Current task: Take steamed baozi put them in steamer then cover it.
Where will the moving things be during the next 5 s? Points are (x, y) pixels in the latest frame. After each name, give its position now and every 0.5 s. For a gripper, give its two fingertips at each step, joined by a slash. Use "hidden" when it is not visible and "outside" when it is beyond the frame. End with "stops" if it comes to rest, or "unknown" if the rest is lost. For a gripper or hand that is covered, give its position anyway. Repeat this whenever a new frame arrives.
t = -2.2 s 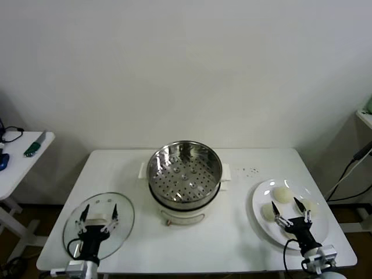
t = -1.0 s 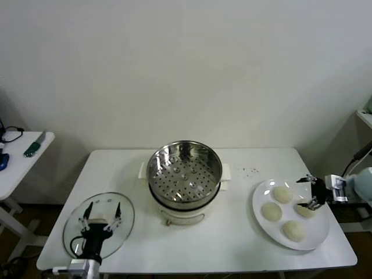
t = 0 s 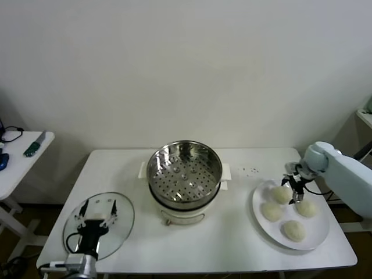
white baozi: (282, 195) (282, 195) (282, 191) (267, 165) (231, 143) (203, 146) (188, 158) (188, 161) stops
robot's right gripper: (282, 185)/(289, 203) (280, 186)/(287, 203) (281, 186)/(288, 201) (263, 155)/(274, 169) (217, 135)/(233, 144) (188, 146)/(206, 148) (181, 158)/(198, 159) (179, 159)/(199, 160) (192, 141)/(213, 147) (237, 140)/(251, 158) (270, 179)/(279, 199)

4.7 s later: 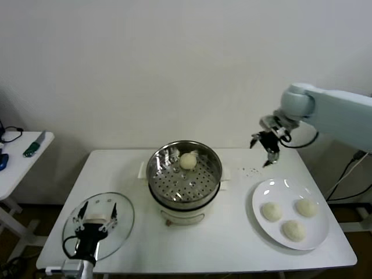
white baozi: (271, 212) (271, 212) (271, 212) (271, 212) (270, 188) (253, 167) (210, 150) (181, 155) (170, 172) (170, 177) (170, 177)
robot's left gripper: (87, 201)/(115, 203) (88, 202)/(115, 202) (86, 204)/(114, 205) (88, 205)/(115, 205) (90, 204)/(118, 204) (96, 205)/(123, 205) (98, 202)/(125, 204) (94, 203)/(122, 205) (92, 205)/(121, 207) (92, 205)/(120, 207) (92, 202)/(120, 204)
robot's right gripper: (257, 153)/(268, 172) (272, 190)/(280, 211) (273, 200)/(280, 220) (270, 204)/(276, 221) (273, 192)/(278, 209) (254, 144)/(257, 160) (207, 131)/(210, 147) (178, 152)/(182, 168) (170, 166)/(174, 182) (173, 164)/(178, 183) (209, 147)/(217, 166)

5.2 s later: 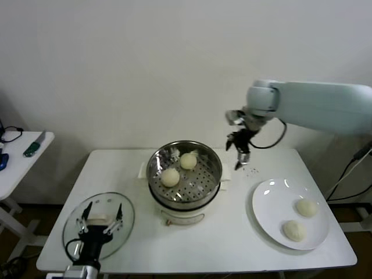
white baozi: (294, 231) (294, 231) (294, 231) (294, 231) (292, 226) (274, 199) (239, 150) (218, 167) (197, 183) (188, 191) (188, 191)
robot's left gripper: (92, 202)/(120, 203) (88, 203)/(117, 204) (87, 206)/(116, 207) (86, 207)/(115, 208) (86, 208)/(115, 208) (87, 209)/(116, 210) (86, 215)/(114, 214) (81, 218)/(109, 217) (77, 222)/(106, 220) (77, 221)/(106, 219) (81, 220)/(109, 218)
robot's right gripper: (233, 153)/(241, 172) (274, 190)/(285, 212) (289, 215)/(300, 237) (291, 220)/(302, 243) (290, 221)/(299, 239) (270, 186)/(283, 201) (228, 146)/(246, 154) (188, 164)/(208, 165) (181, 189)/(200, 187) (178, 187)/(201, 184) (197, 156)/(220, 162)

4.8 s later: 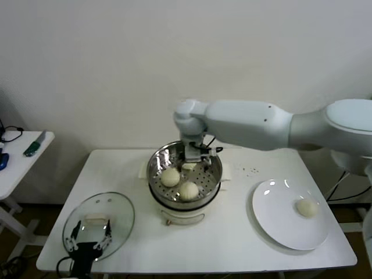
white baozi: (306, 208) (306, 208) (306, 208) (306, 208) (306, 208) (306, 208) (298, 192) (277, 173) (236, 148) (208, 156) (205, 169)
robot's left gripper: (80, 221)/(108, 219) (84, 214)/(112, 214) (85, 212)/(113, 211) (86, 213)/(114, 213) (86, 214)/(114, 214) (87, 213)/(115, 213) (87, 213)/(115, 213) (96, 209)/(124, 211) (108, 211)/(135, 214) (113, 208)/(139, 213) (107, 208)/(133, 212)
robot's right gripper: (184, 170)/(207, 170) (233, 147)/(250, 163) (288, 169)/(297, 190) (306, 190)/(313, 211) (307, 195)/(314, 215) (304, 198)/(311, 217) (302, 196)/(308, 211) (278, 157)/(282, 172) (236, 137)/(239, 152) (206, 150)/(210, 165) (206, 163)/(211, 178)

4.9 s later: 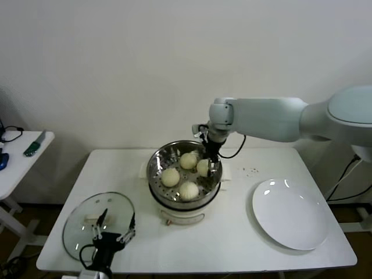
robot's left gripper: (107, 209)/(134, 212) (106, 208)/(132, 211) (104, 207)/(131, 210) (103, 206)/(131, 210) (104, 208)/(132, 212) (100, 206)/(126, 213) (91, 201)/(109, 214) (93, 204)/(101, 219) (93, 205)/(98, 220) (94, 197)/(99, 211) (98, 200)/(100, 206)
robot's right gripper: (206, 162)/(210, 176) (205, 163)/(210, 181) (206, 151)/(211, 170) (210, 129)/(208, 150) (239, 125)/(225, 142) (260, 144)/(241, 154) (282, 176)/(261, 182) (293, 193)/(272, 198) (292, 198)/(271, 202) (290, 201)/(269, 206) (285, 202)/(265, 206)

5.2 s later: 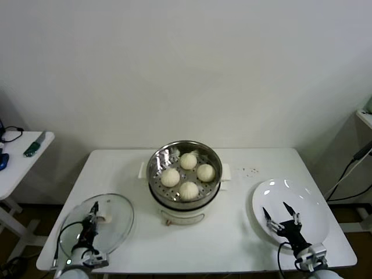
glass lid with white handle: (96, 227) (91, 219) (80, 199) (102, 179) (138, 170) (170, 168) (184, 169) stops
robot's left gripper: (98, 201)/(99, 205) (92, 196)/(93, 197) (78, 174)/(79, 176) (94, 152)/(95, 154) (139, 142)/(139, 143) (173, 140)/(173, 142) (185, 144)/(185, 146) (186, 146)/(186, 148) (186, 147)/(186, 149) (182, 144)/(183, 153) (174, 145)/(178, 163)
robot's right gripper: (284, 201)/(263, 206) (284, 199)/(263, 205) (284, 192)/(264, 198) (282, 182)/(262, 189) (281, 177)/(262, 184) (285, 177)/(265, 185) (286, 178)/(266, 186) (285, 179)/(265, 186) (284, 179)/(264, 187) (282, 178)/(263, 186) (281, 177)/(262, 185)

